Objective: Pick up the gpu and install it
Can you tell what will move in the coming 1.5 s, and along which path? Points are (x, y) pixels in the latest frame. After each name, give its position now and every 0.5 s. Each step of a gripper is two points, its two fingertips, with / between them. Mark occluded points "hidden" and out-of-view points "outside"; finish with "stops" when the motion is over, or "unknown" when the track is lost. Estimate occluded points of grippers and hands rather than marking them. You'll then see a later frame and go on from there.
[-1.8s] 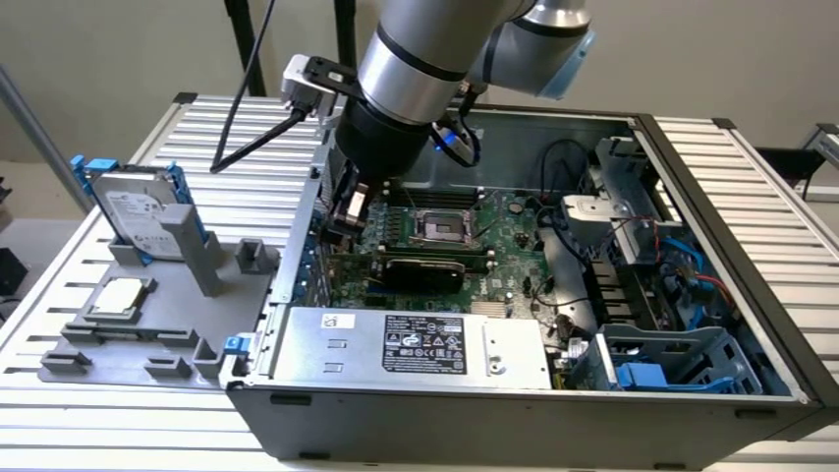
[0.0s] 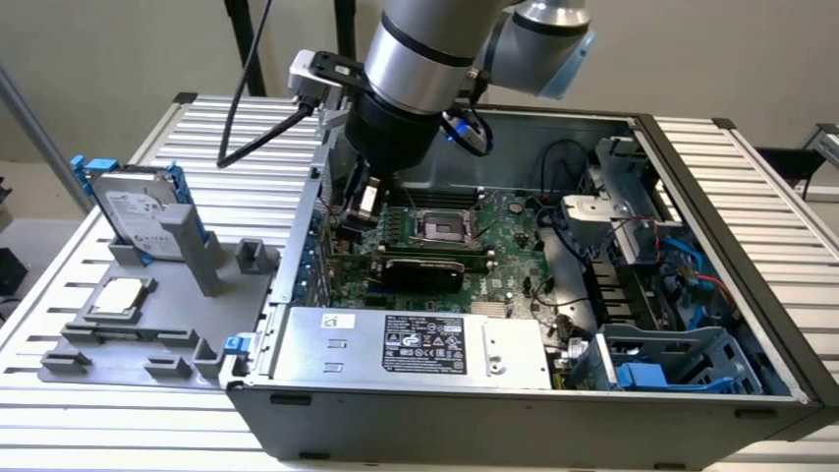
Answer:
gripper: (349, 236)/(349, 237) (365, 239)/(365, 240) (382, 241)/(382, 242) (401, 243)/(401, 243)

